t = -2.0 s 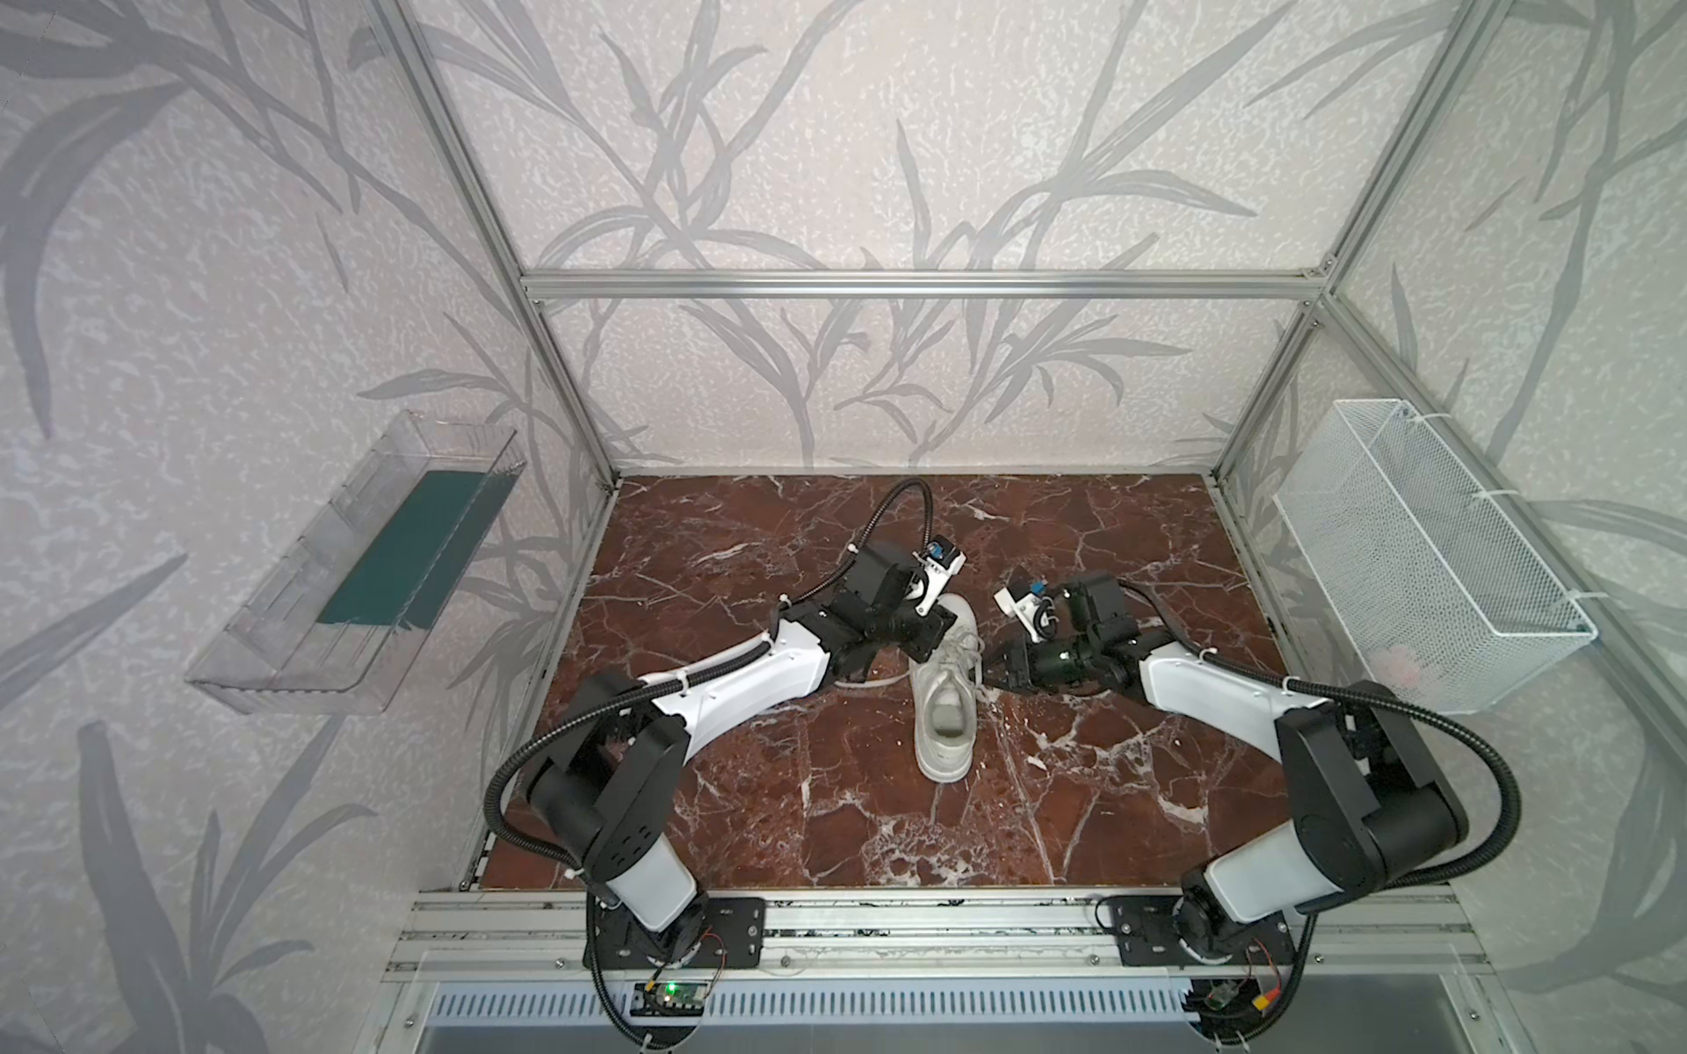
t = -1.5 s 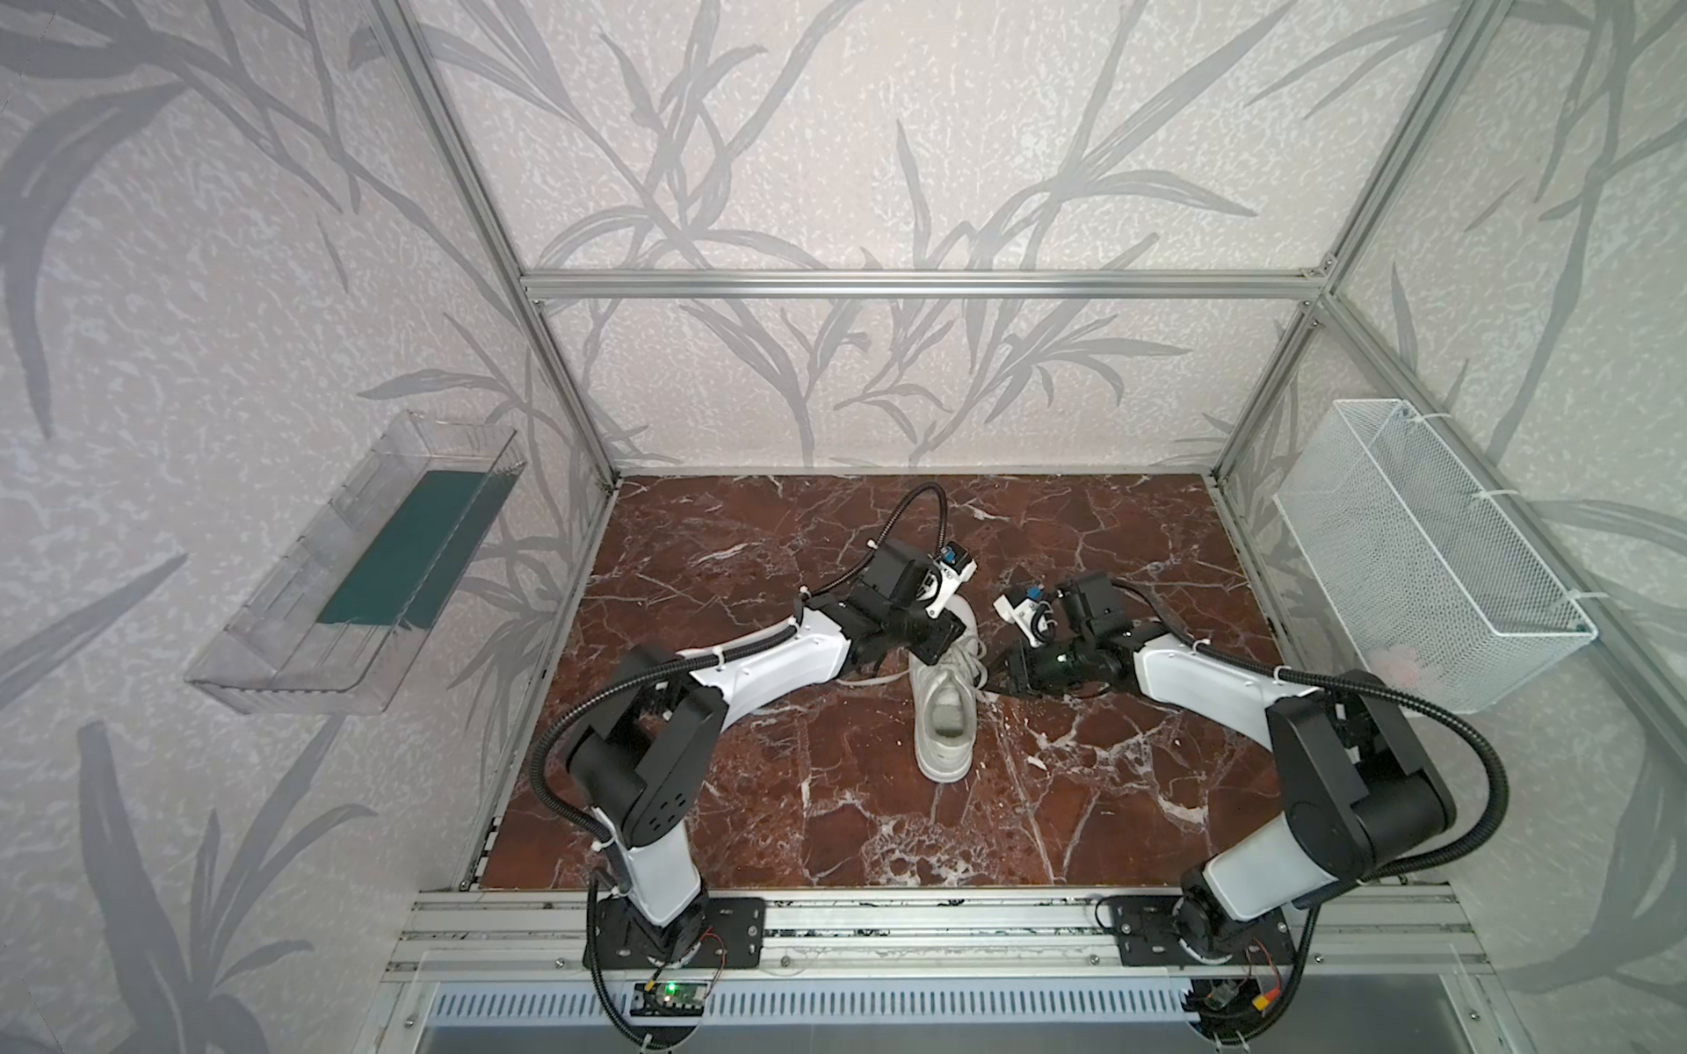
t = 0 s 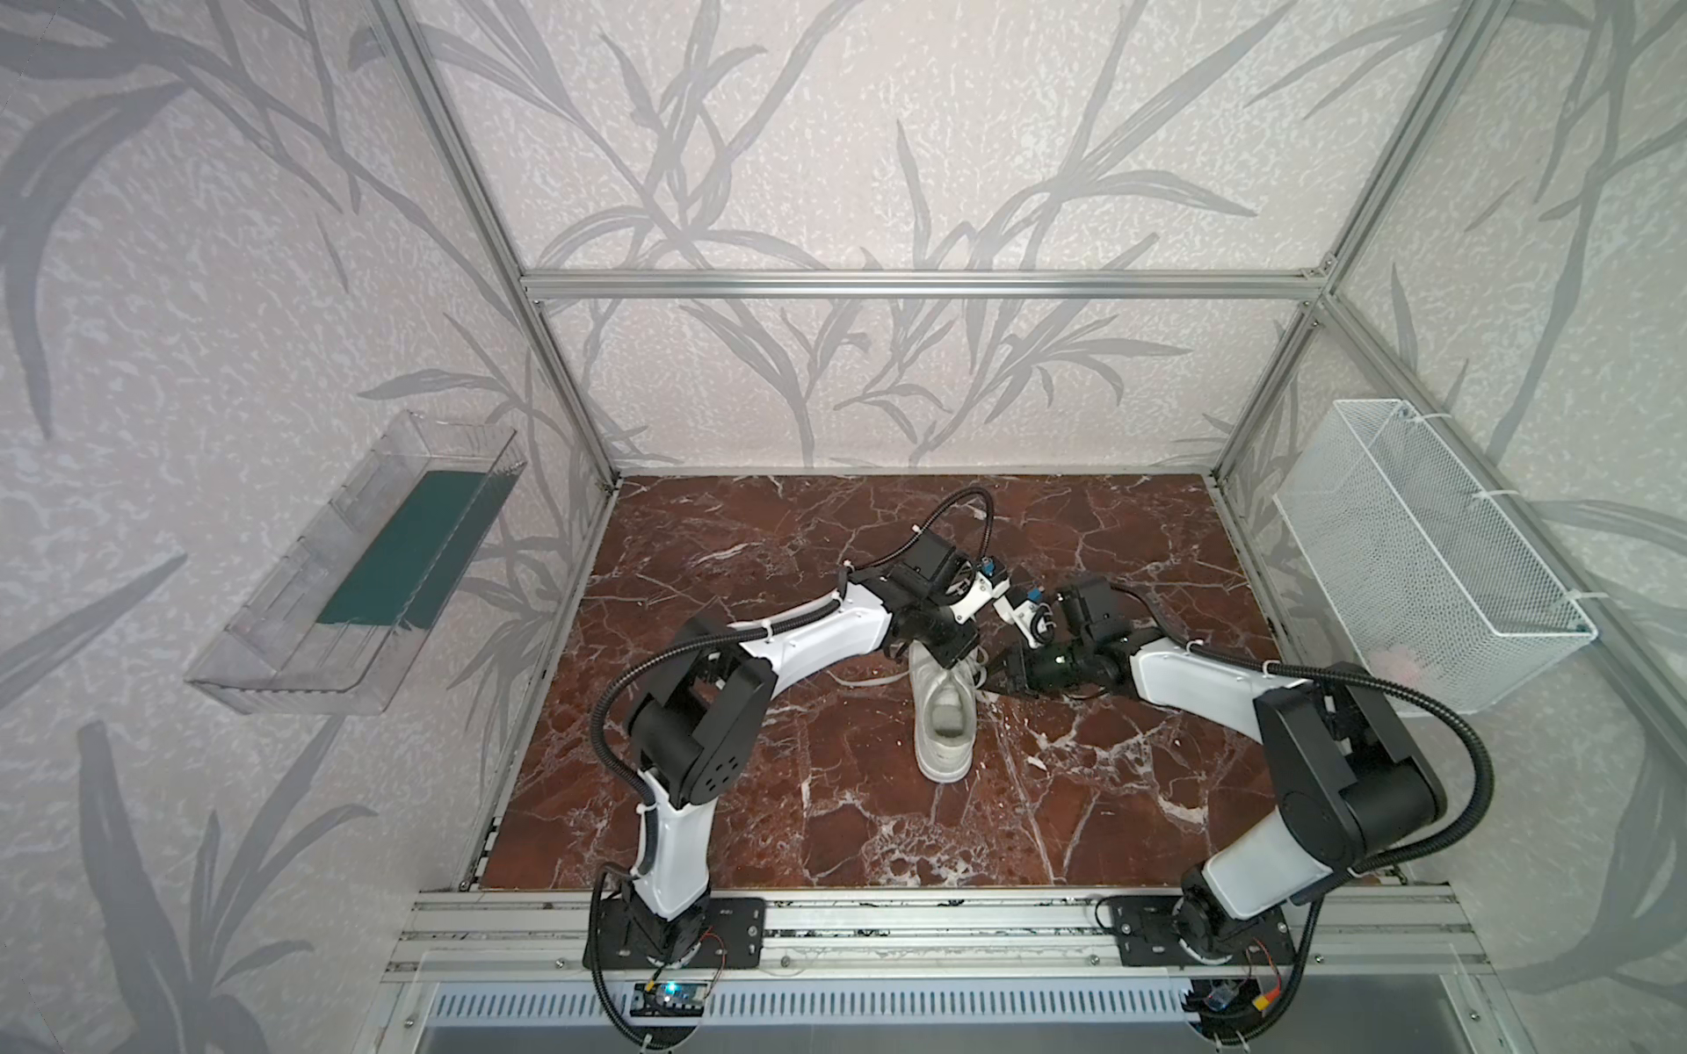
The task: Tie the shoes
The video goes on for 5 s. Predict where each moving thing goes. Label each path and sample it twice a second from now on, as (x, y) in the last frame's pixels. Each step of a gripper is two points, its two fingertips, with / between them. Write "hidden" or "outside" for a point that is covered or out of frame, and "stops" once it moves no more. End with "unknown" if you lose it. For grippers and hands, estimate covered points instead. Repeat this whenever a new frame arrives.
robot's left gripper: (968, 635)/(977, 645) (968, 633)/(968, 634) (957, 622)/(959, 624) (953, 617)/(957, 620) (949, 619)/(953, 623) (947, 619)/(952, 623) (942, 610)/(950, 616) (914, 584)/(928, 591) (894, 584)/(910, 590) (900, 591)/(916, 595) (912, 608)/(931, 610)
robot's right gripper: (972, 683)/(973, 684) (972, 684)/(973, 684) (972, 683)/(973, 683) (978, 681)/(979, 682) (990, 692)/(991, 692) (985, 695)/(986, 695) (979, 652)/(979, 652) (963, 634)/(963, 633) (930, 641)/(931, 641) (939, 669)/(940, 669) (946, 673)/(947, 673)

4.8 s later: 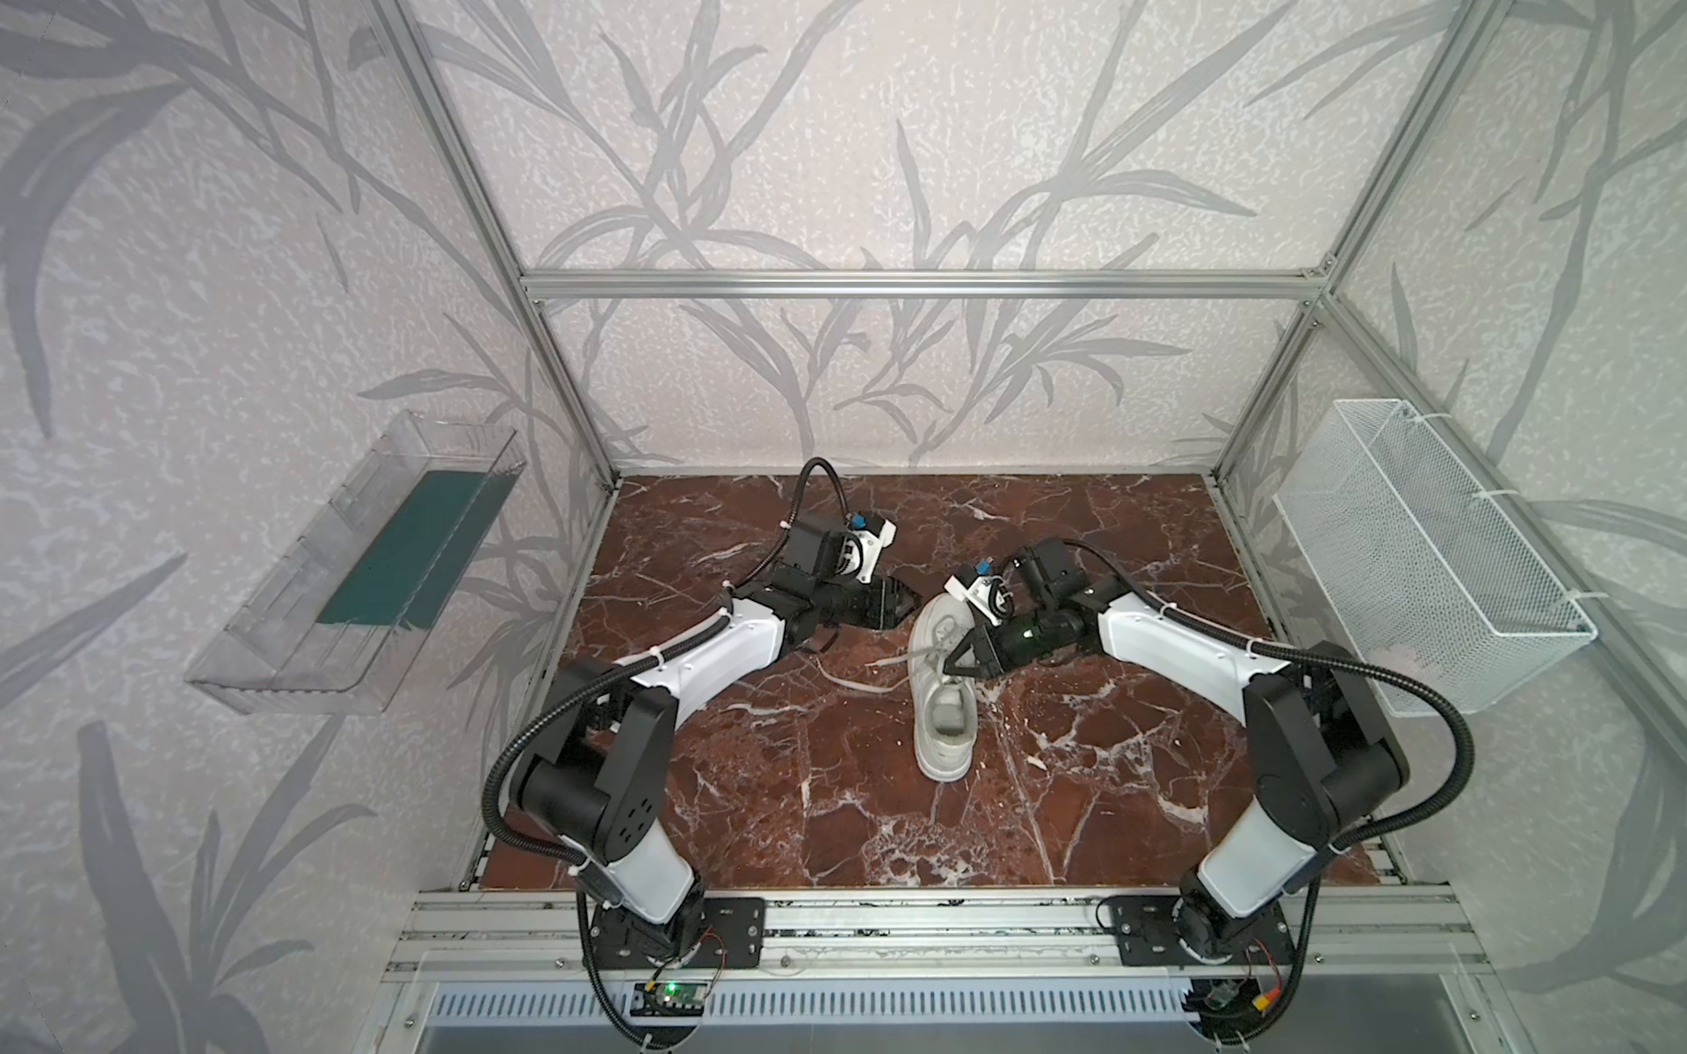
robot's left gripper: (904, 598)/(922, 601) (920, 612)/(941, 616) (910, 623)/(939, 628) (919, 633)/(948, 636) (930, 638)/(950, 641) (935, 636)/(948, 637) (937, 640)/(952, 642) (942, 644)/(948, 645) (938, 622)/(939, 623) (933, 627)/(944, 628) (938, 643)/(952, 645)

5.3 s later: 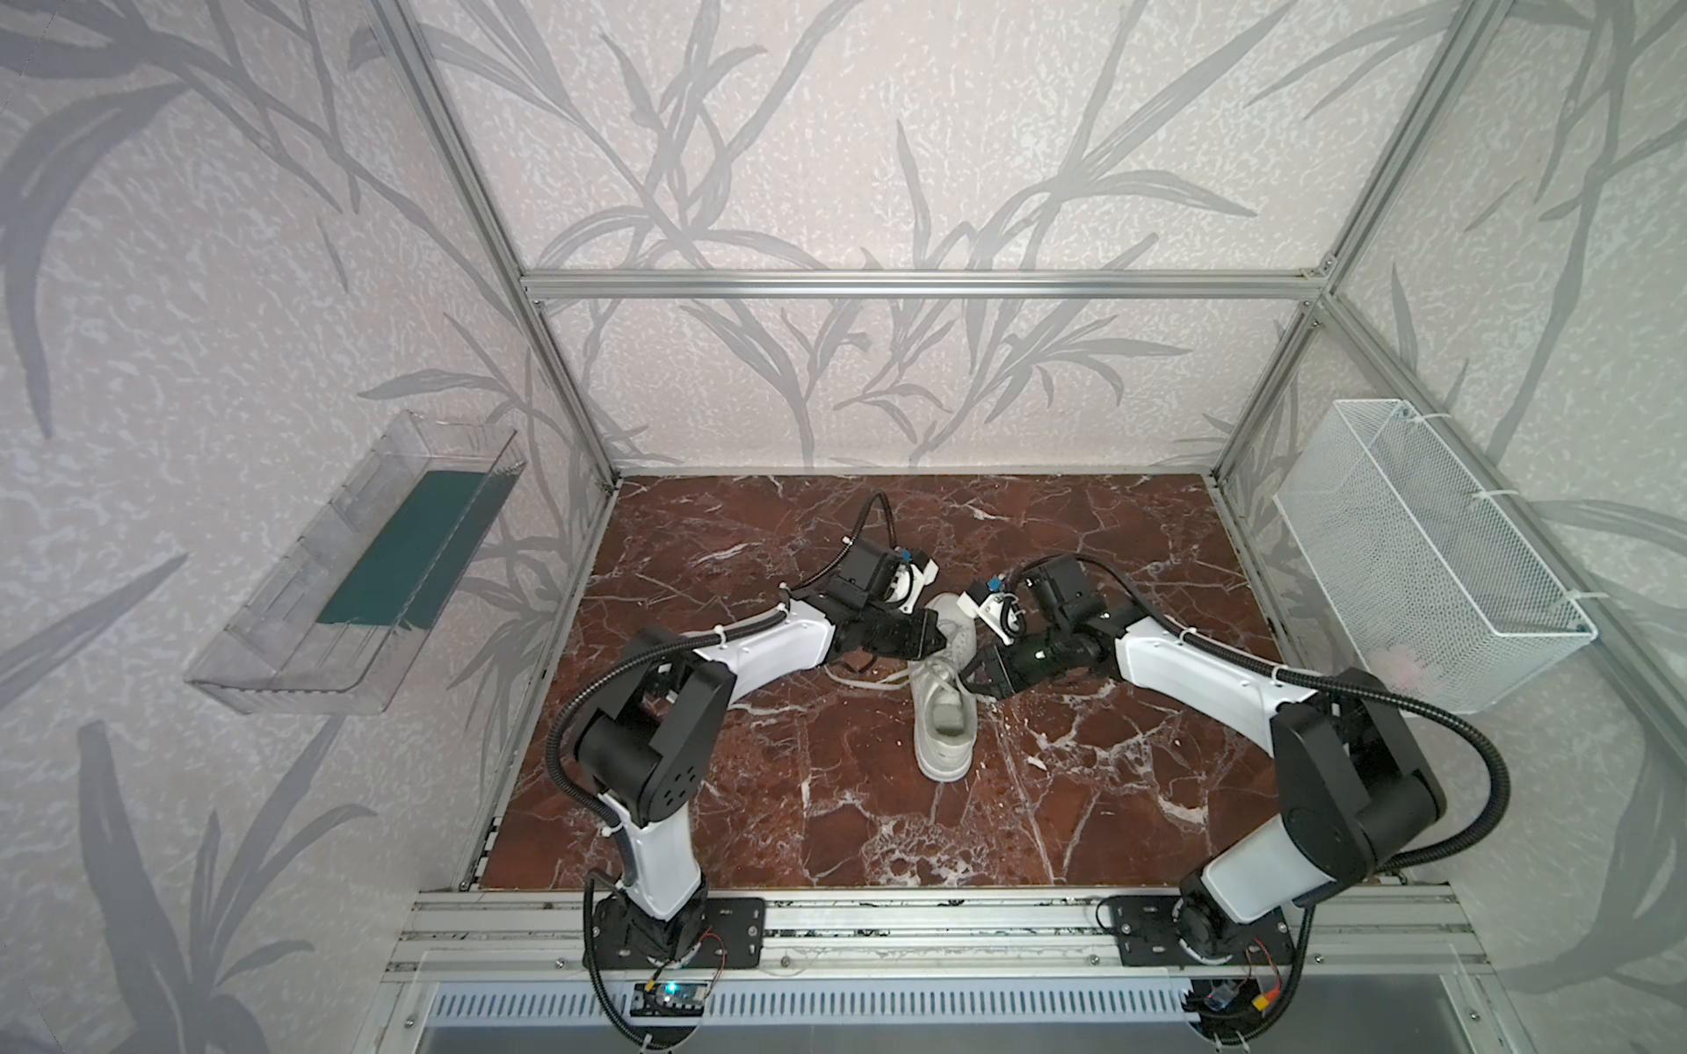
robot's left gripper: (945, 644)/(946, 644) (941, 619)/(942, 619) (935, 613)/(936, 613) (921, 609)/(922, 609) (905, 606)/(906, 606) (895, 608)/(896, 608) (895, 607)/(896, 607) (895, 609)/(896, 609) (890, 611)/(904, 609) (870, 615)/(897, 612) (882, 651)/(906, 649)
robot's right gripper: (957, 685)/(957, 684) (960, 680)/(960, 680) (972, 669)/(973, 669) (994, 670)/(994, 670) (1012, 670)/(1012, 670) (1022, 675)/(1023, 675) (1025, 679)/(1026, 678) (1027, 685)/(1027, 685) (1015, 689)/(1021, 688) (1019, 682)/(1038, 680) (982, 669)/(998, 666)

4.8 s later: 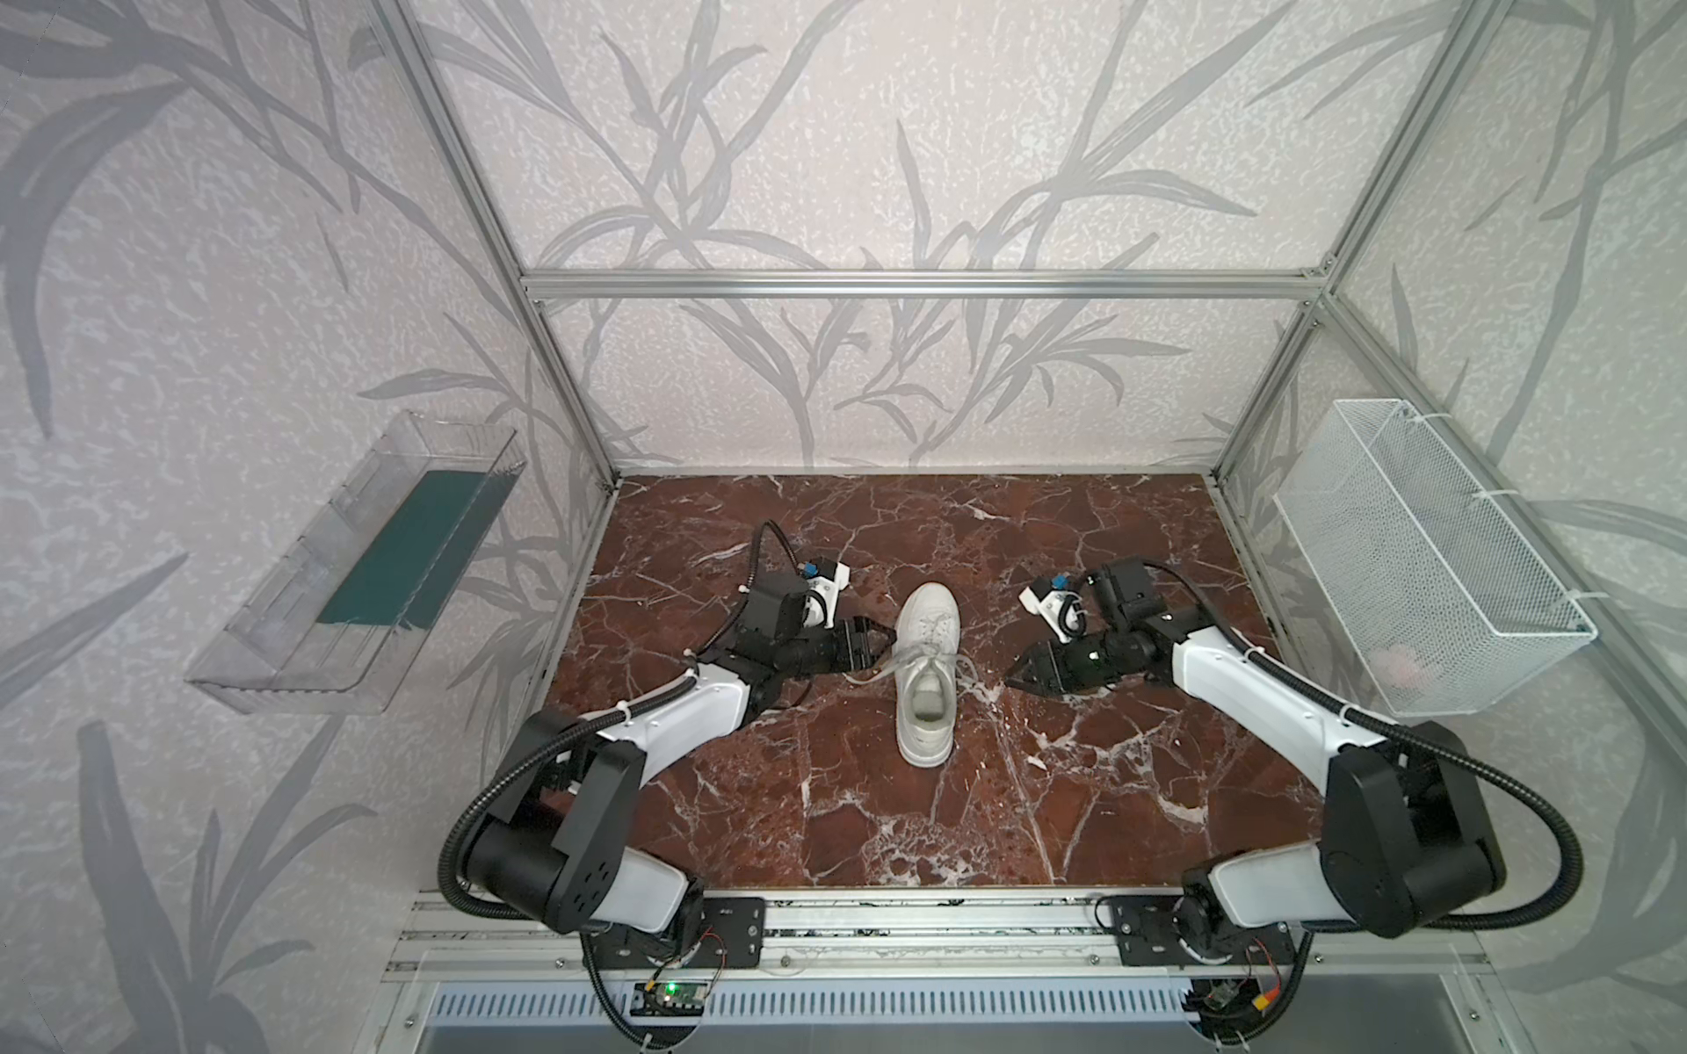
robot's left gripper: (869, 639)/(896, 636) (897, 660)/(919, 659) (906, 660)/(922, 659) (912, 663)/(917, 663) (905, 663)/(906, 663) (884, 662)/(885, 662) (865, 664)/(866, 664) (845, 663)/(846, 663) (843, 687)/(843, 687) stops
robot's right gripper: (1005, 681)/(1022, 679) (959, 668)/(974, 665) (945, 659)/(960, 656) (935, 656)/(949, 653) (933, 654)/(947, 652) (931, 659)/(946, 656) (931, 657)/(946, 653) (934, 652)/(949, 648) (950, 659)/(960, 654) (962, 677)/(972, 668) (953, 676)/(962, 665)

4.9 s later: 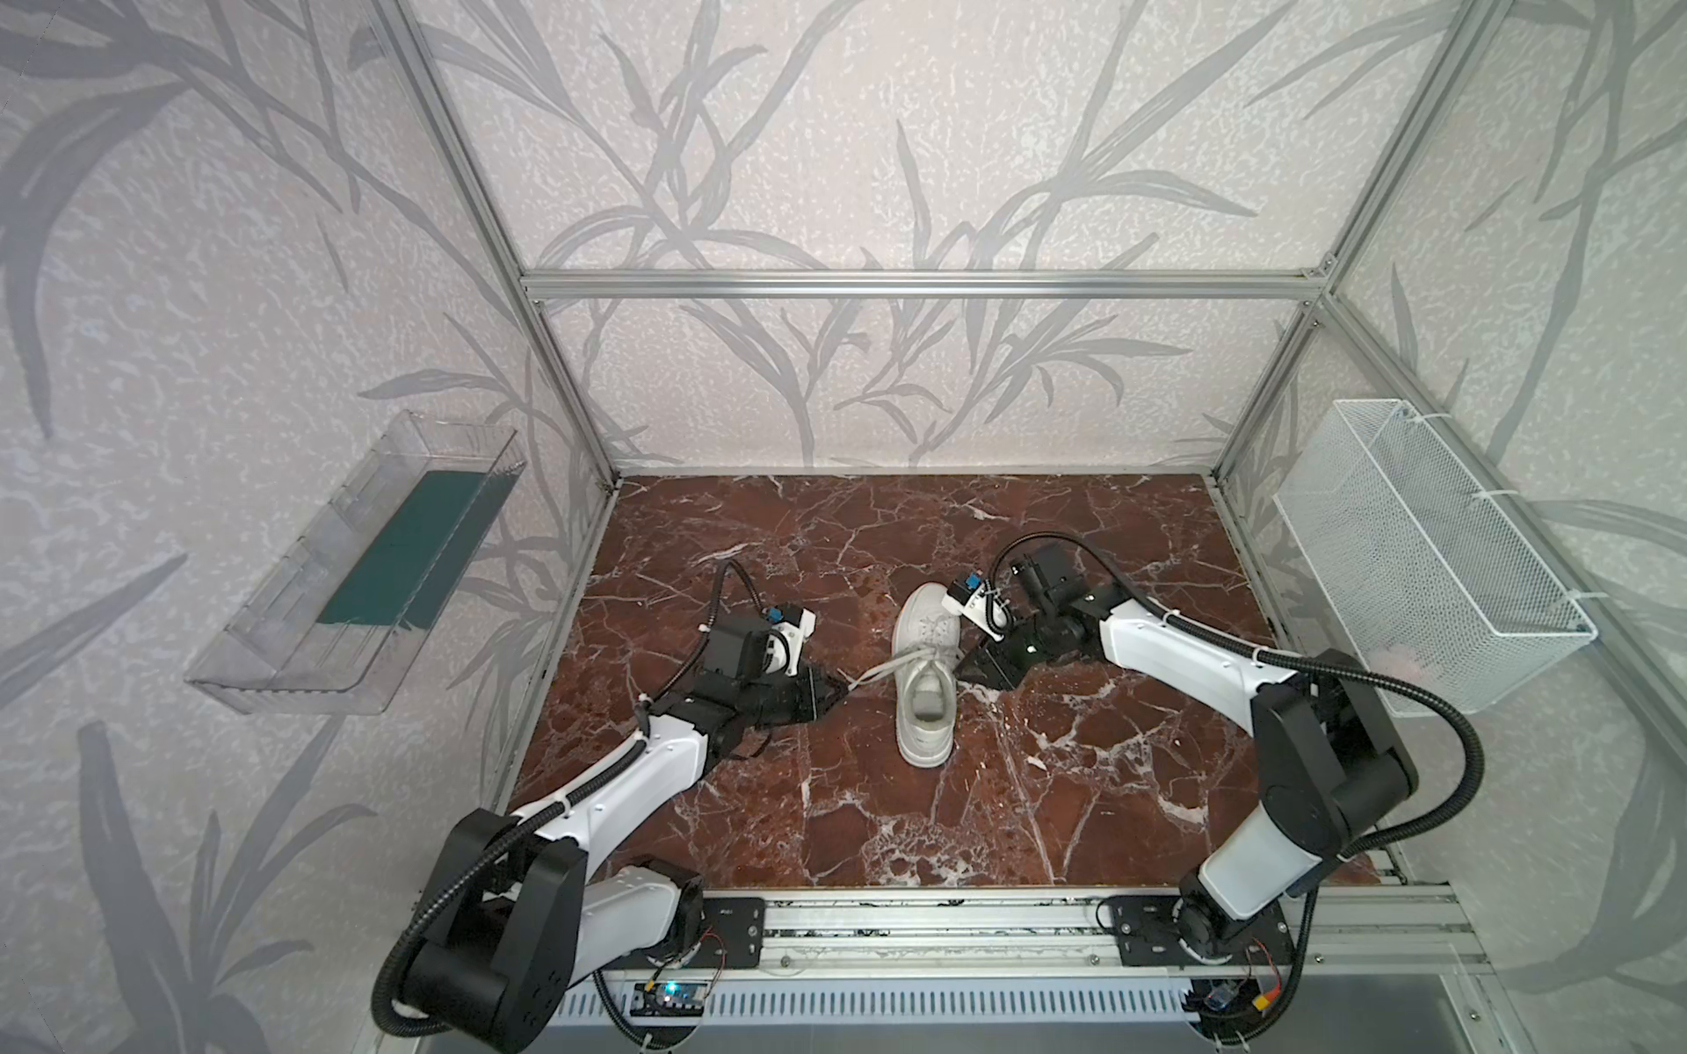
robot's left gripper: (845, 689)/(845, 689) (845, 691)/(845, 691) (843, 693)/(846, 693) (836, 686)/(852, 685) (838, 684)/(853, 683) (838, 684)/(853, 683) (841, 673)/(857, 674) (874, 626)/(886, 641) (889, 637)/(893, 656) (901, 636)/(903, 652) (917, 651)/(918, 657)

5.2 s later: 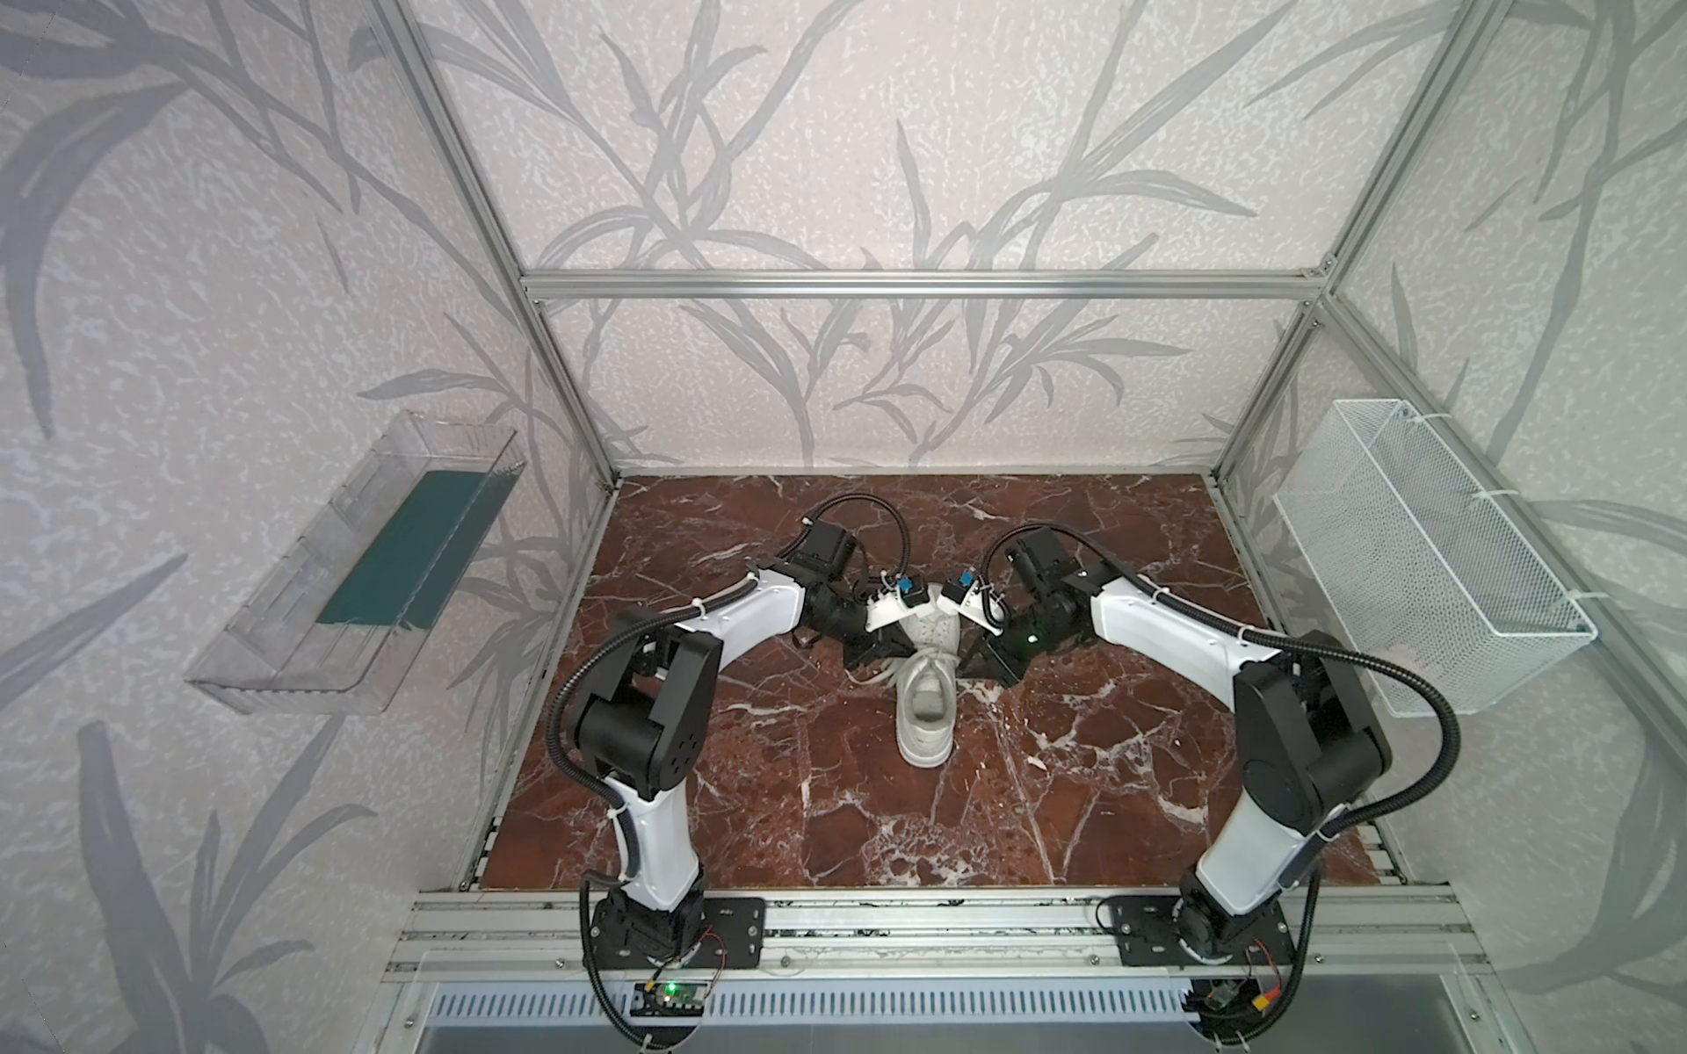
robot's left gripper: (916, 653)/(916, 654) (907, 642)/(907, 643) (900, 638)/(900, 639) (900, 643)/(900, 644) (895, 649)/(895, 650) (894, 654)/(894, 654) (893, 653)/(893, 654) (895, 650)/(895, 651) (893, 646)/(893, 646) (890, 647)/(890, 648) (866, 638)/(866, 639)
robot's right gripper: (958, 674)/(958, 674) (965, 673)/(965, 673) (973, 681)/(973, 680) (978, 680)/(978, 680) (991, 687)/(992, 686) (1004, 683)/(1004, 683) (1017, 678)/(1018, 677) (1025, 675)/(1025, 674) (1029, 672)/(1029, 671) (1029, 672)/(1030, 671) (1050, 683)/(1051, 683)

